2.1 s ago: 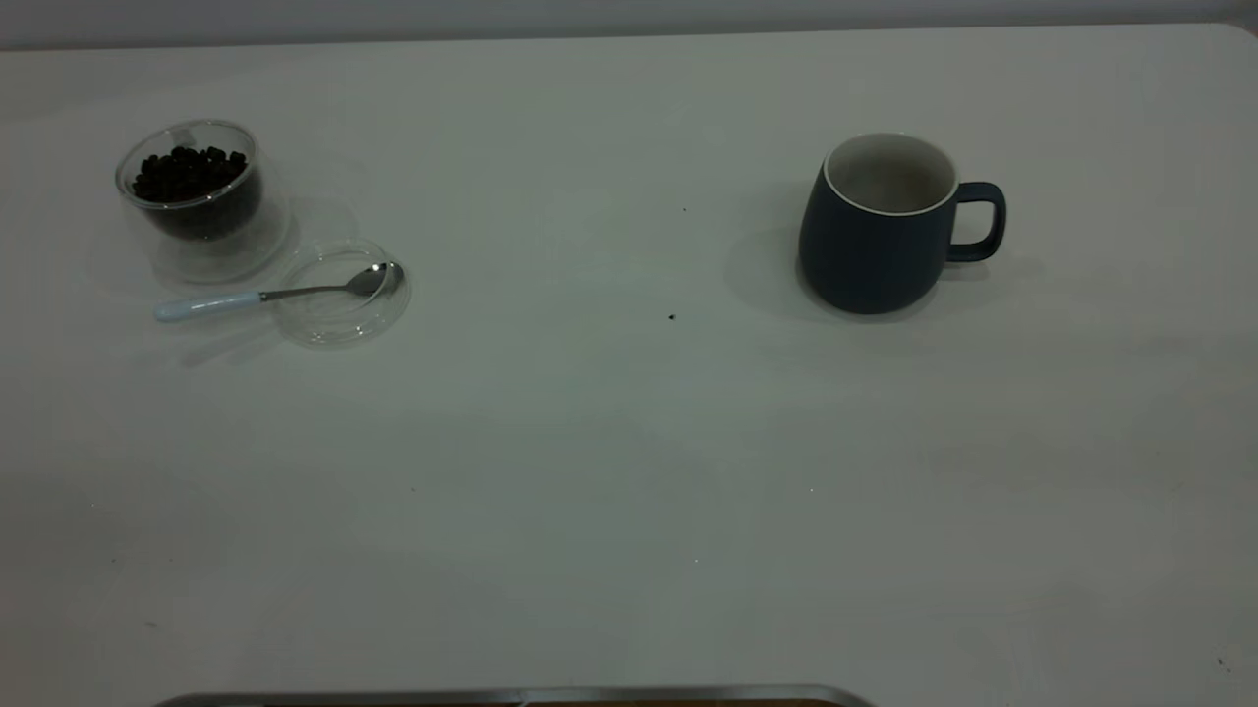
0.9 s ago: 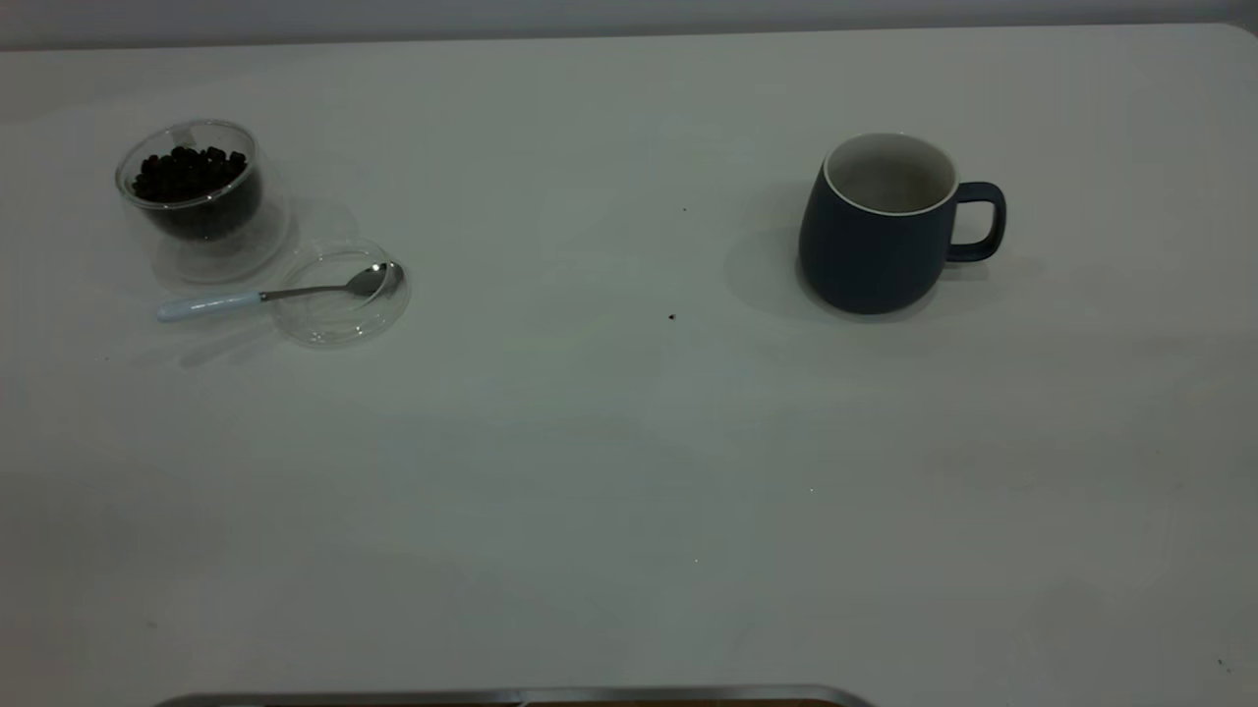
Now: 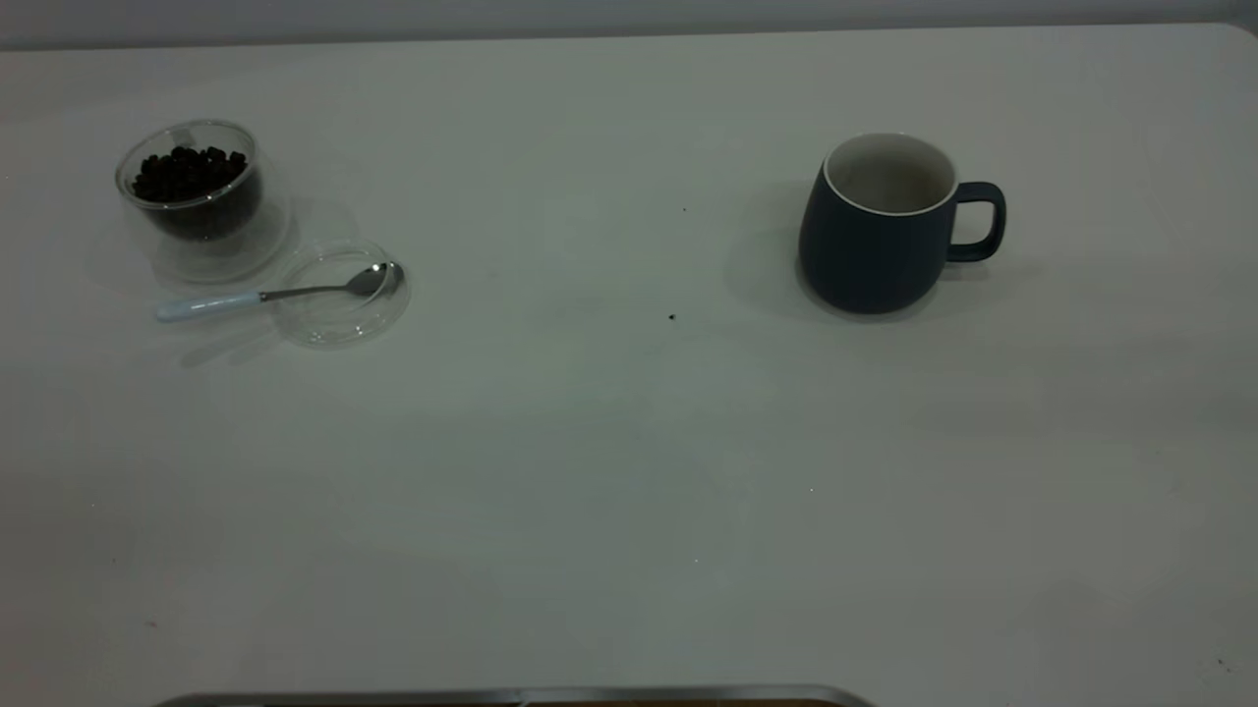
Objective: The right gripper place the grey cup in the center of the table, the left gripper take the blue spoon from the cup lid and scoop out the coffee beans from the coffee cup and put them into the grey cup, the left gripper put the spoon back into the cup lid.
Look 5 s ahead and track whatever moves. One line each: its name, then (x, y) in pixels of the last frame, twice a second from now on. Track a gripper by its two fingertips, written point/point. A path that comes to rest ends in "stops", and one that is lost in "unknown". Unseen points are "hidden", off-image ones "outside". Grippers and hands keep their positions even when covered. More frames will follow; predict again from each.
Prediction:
dark grey mug: (890, 222) (890, 222) (890, 222) (890, 222) (890, 222) (811, 212) (739, 222) (666, 231) (611, 238) stops
robot's right gripper: outside outside (1130, 147)/(1169, 68) (1110, 191)/(1118, 125) (1005, 203)/(1007, 144) (879, 231)/(879, 174) (712, 252)/(715, 193) (685, 205)/(692, 148) (875, 20)/outside outside outside

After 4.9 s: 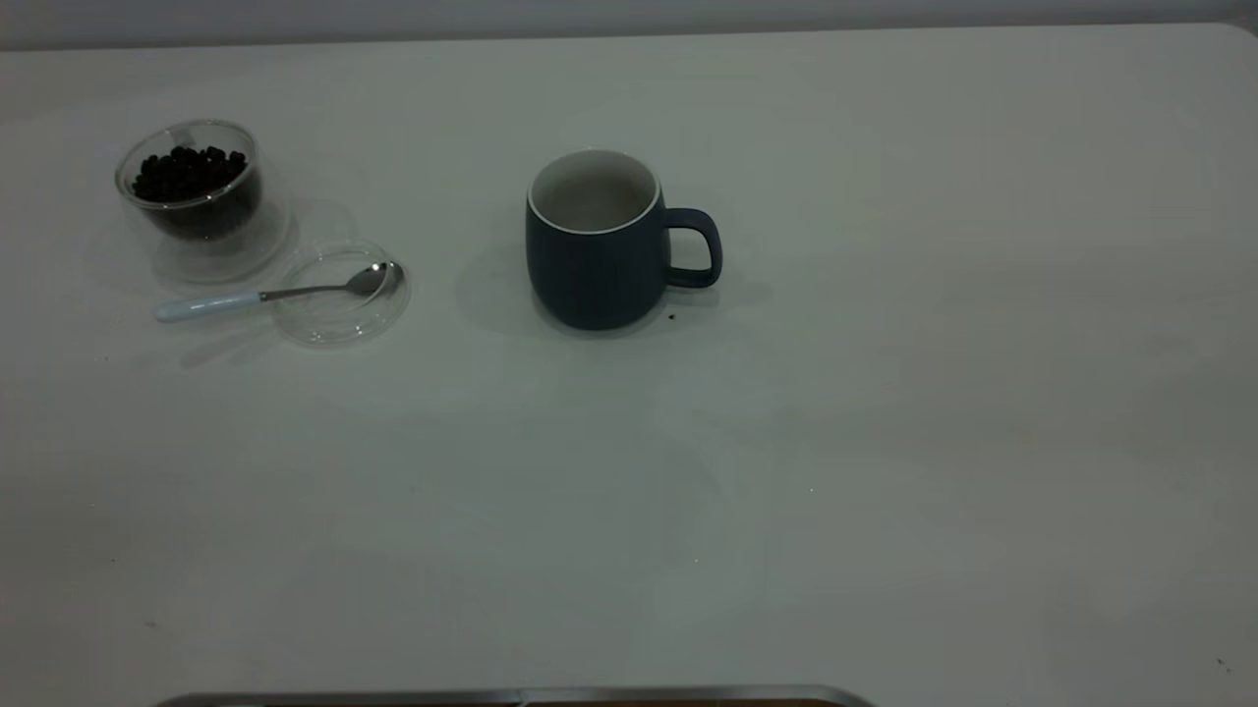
robot's left gripper: outside outside outside outside outside outside outside outside (5, 241)/(65, 208) (15, 224)/(75, 182) (76, 279)/(127, 242)

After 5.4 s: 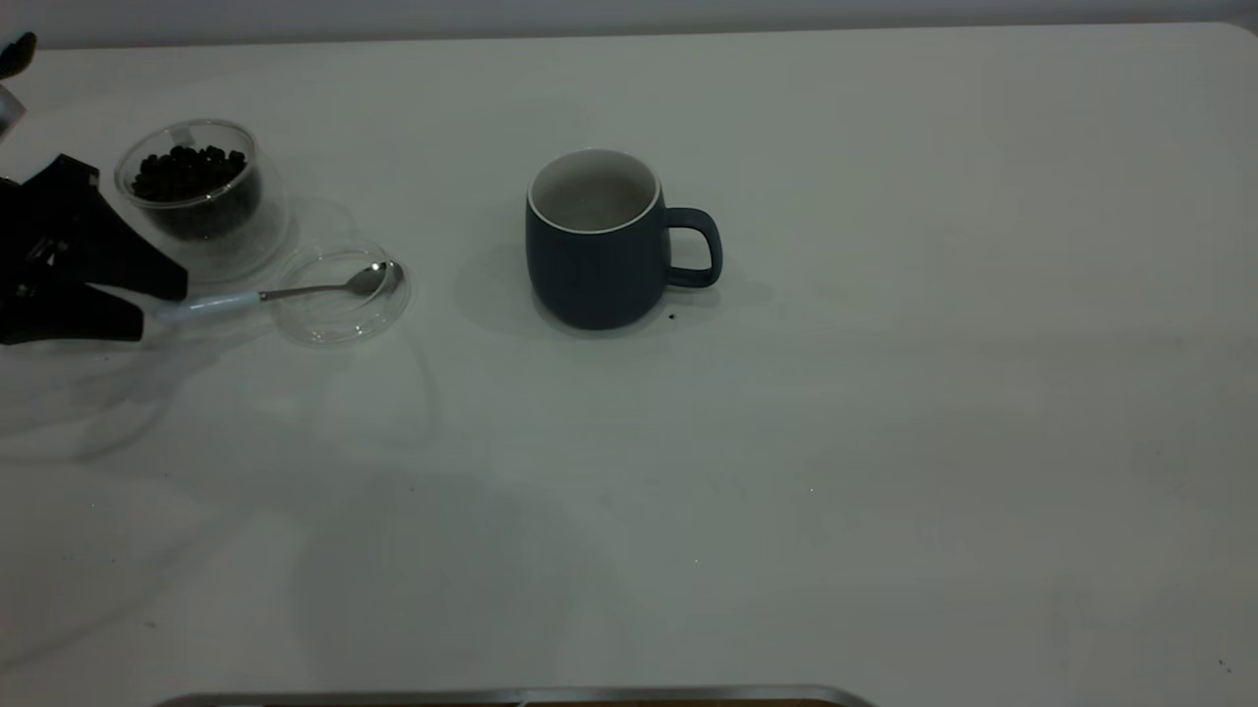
blue-handled spoon: (279, 293) (279, 293) (279, 293) (279, 293) (283, 287) (288, 280) (294, 273) (274, 203) (246, 114) (79, 56) (43, 117)
clear cup lid: (340, 293) (340, 293) (340, 293) (340, 293) (342, 290) (345, 287) (347, 284) (357, 275) (369, 266) stops
robot's left gripper: (135, 323)/(180, 282) (149, 308)/(190, 264) (163, 310)/(201, 262) (189, 342)/(224, 291) (209, 336)/(242, 287) (216, 321)/(232, 297) (235, 293)/(241, 280) (213, 236)/(219, 222) (167, 152)/(173, 137) outside outside

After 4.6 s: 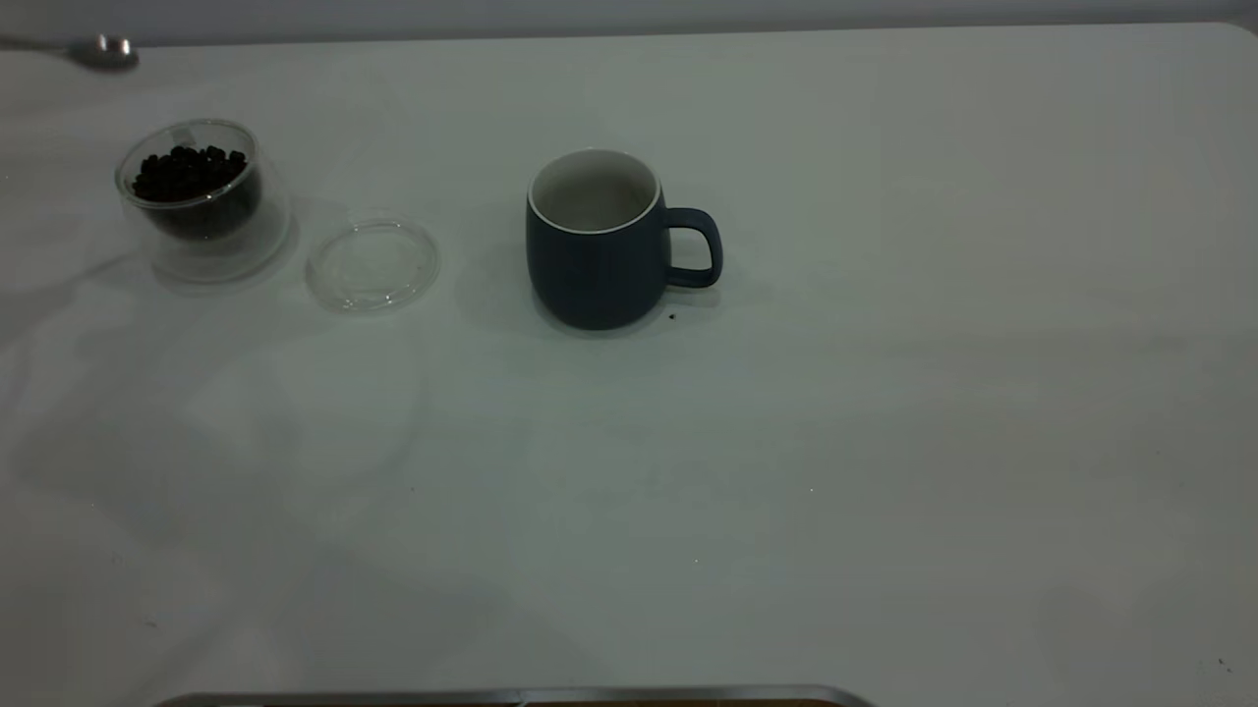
blue-handled spoon: (20, 43) (53, 143) (97, 170) (121, 183) (130, 190) (128, 184) (116, 166) (106, 151) (120, 151) (188, 150) (290, 146)
spoonful of coffee beans: (204, 177) (204, 177) (204, 177) (208, 177) (214, 176) (215, 168) (214, 152) (212, 139) (226, 138) (291, 141) (393, 141)
robot's left gripper: outside outside (10, 179)/(14, 164) (38, 193)/(42, 178) (57, 208)/(60, 192) (27, 205)/(29, 189) (13, 192)/(12, 175) (8, 174)/(6, 156) (8, 175)/(6, 157) (99, 172)/(98, 154) (205, 170)/(205, 152)

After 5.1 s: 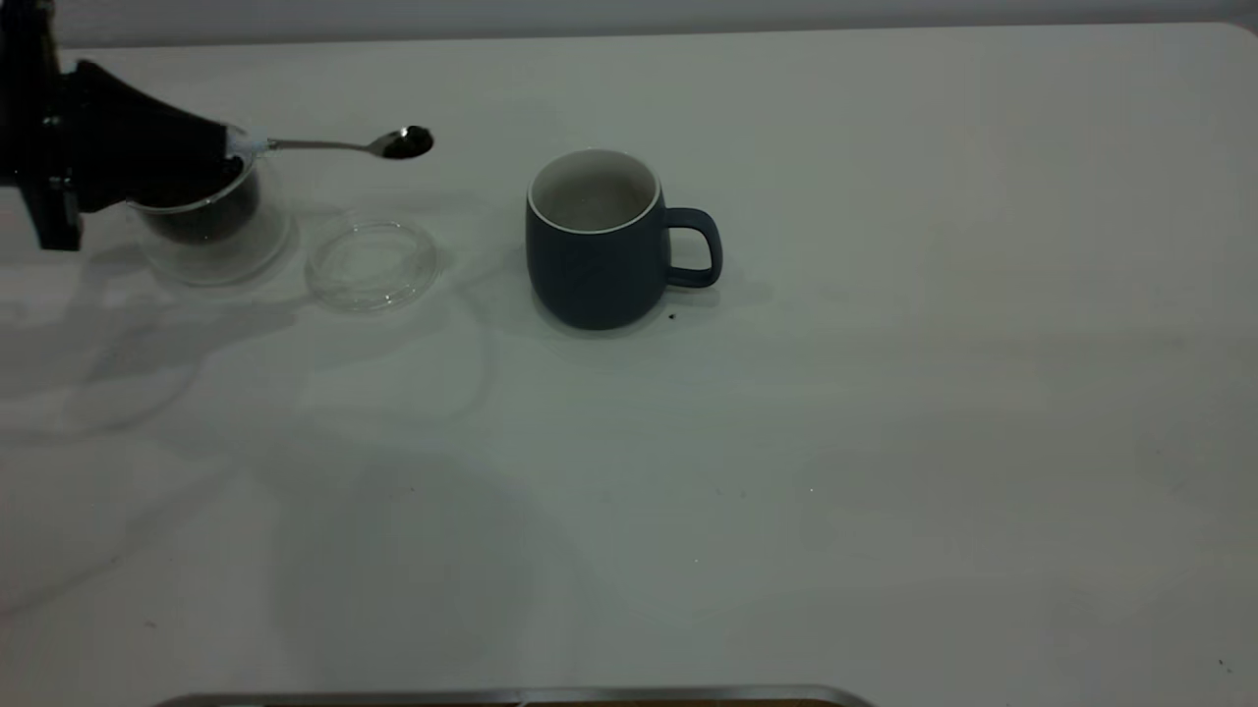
blue-handled spoon: (307, 145) (354, 135) (413, 132) (458, 120) (454, 130) (454, 135) (469, 148) (494, 148) (505, 129) (513, 28) hidden
spoonful of coffee beans: (409, 141) (455, 134) (515, 136) (560, 122) (552, 134) (552, 141) (567, 164) (588, 183) hidden hidden hidden
robot's left gripper: (215, 163)/(214, 145) (267, 151)/(267, 133) (324, 146)/(325, 129) (373, 136)/(374, 119) (371, 144)/(373, 129) (371, 144)/(373, 132) (399, 166)/(403, 157) (428, 158)/(432, 155) (431, 139)/(435, 140) (427, 38)/(428, 32) outside

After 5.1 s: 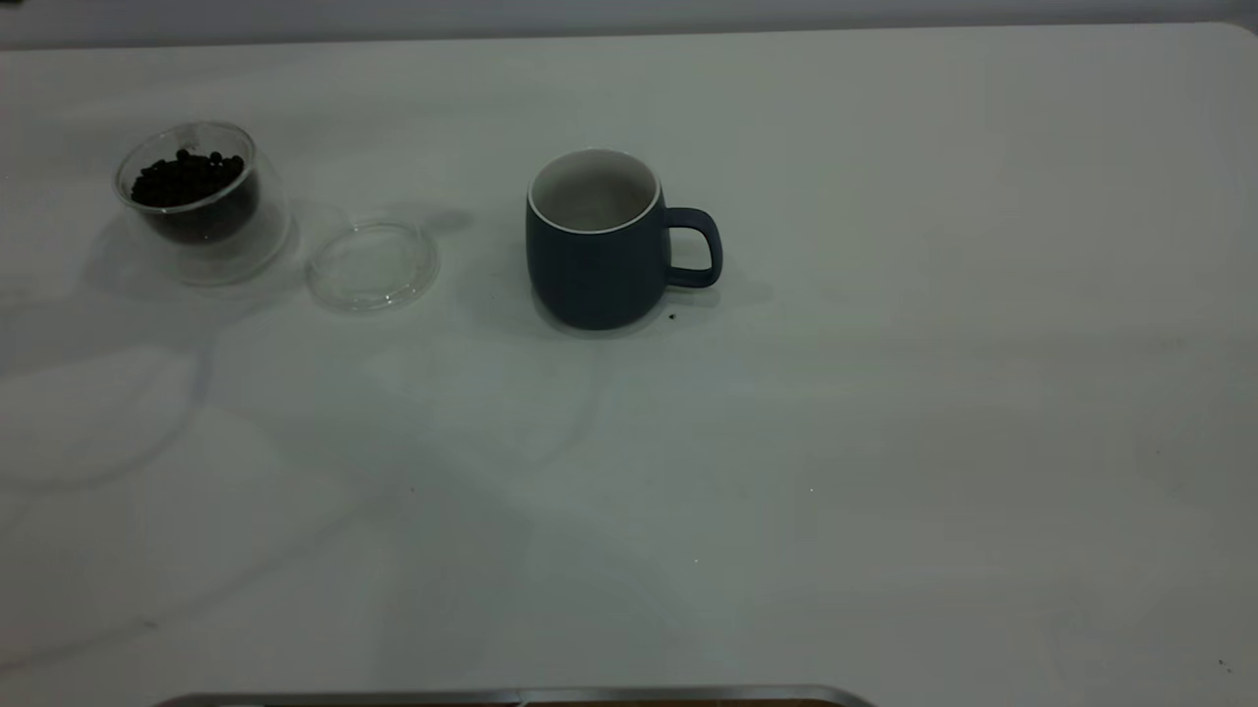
blue-handled spoon: hidden (261, 63) (204, 134) (219, 206) (300, 264) (326, 285) (325, 286) (334, 284) (346, 281) stops
robot's left gripper: outside (155, 61)/(156, 46) (82, 177)/(85, 159) (125, 225)/(129, 209) (250, 281)/(255, 266) (266, 310)/(272, 296) (264, 313)/(270, 300) (257, 328)/(276, 287) (255, 334)/(280, 279) (162, 190)/(176, 127) outside

